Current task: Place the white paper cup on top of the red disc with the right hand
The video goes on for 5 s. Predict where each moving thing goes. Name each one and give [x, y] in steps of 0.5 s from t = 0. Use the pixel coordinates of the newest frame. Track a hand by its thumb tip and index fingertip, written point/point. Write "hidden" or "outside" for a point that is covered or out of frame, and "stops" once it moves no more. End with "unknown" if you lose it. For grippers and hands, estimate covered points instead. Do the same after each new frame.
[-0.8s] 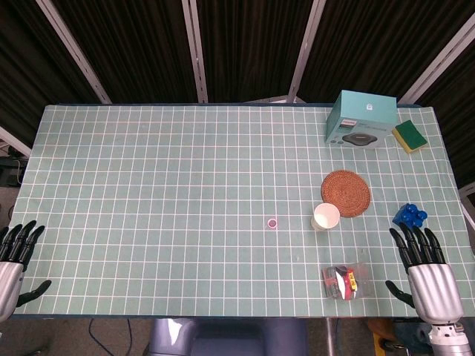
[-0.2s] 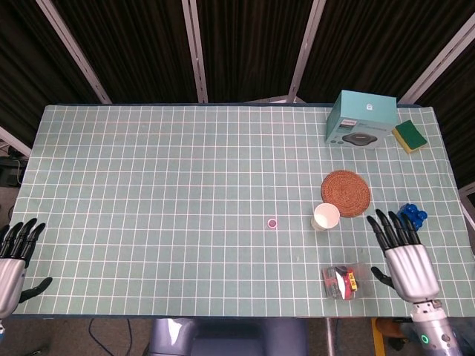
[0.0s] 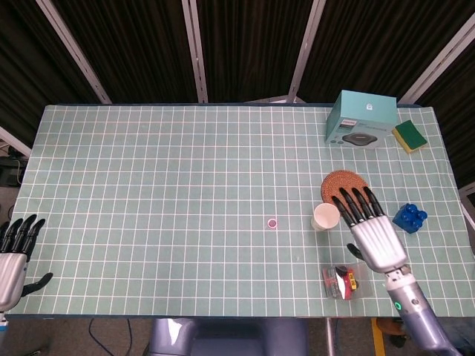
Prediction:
white paper cup: [325, 217] [325, 217] [325, 217] [325, 217] [308, 218] [294, 219] [293, 222] [301, 222] [307, 221] [297, 202] [292, 194]
left robot hand: [51, 274]/[44, 220] [47, 268]/[37, 214] [45, 267]/[35, 213] [44, 267]/[34, 213] [45, 268]/[36, 214] [46, 269]/[38, 215] stops
right robot hand: [349, 245]/[333, 197] [303, 229]/[278, 195] [310, 231]/[289, 212] [315, 228]/[295, 211] [304, 230]/[286, 207] [295, 230]/[279, 205] [296, 231]/[277, 209] [301, 241]/[272, 210] [297, 236]/[269, 215] [294, 227]/[270, 221] [294, 215]/[263, 210]

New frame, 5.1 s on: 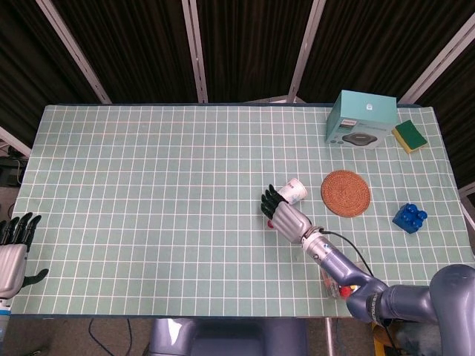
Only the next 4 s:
white paper cup: [291, 193] [294, 195] [292, 198] [282, 201] [263, 210] [258, 213] [264, 216] [267, 218] [267, 218]
right robot hand: [294, 213]/[262, 207] [299, 210]/[262, 202] [297, 210]/[264, 201] [281, 213]/[257, 197] [263, 217]/[248, 197] [258, 218]/[246, 195] [264, 221]/[251, 194] [276, 229]/[261, 196] [316, 231]/[301, 190]

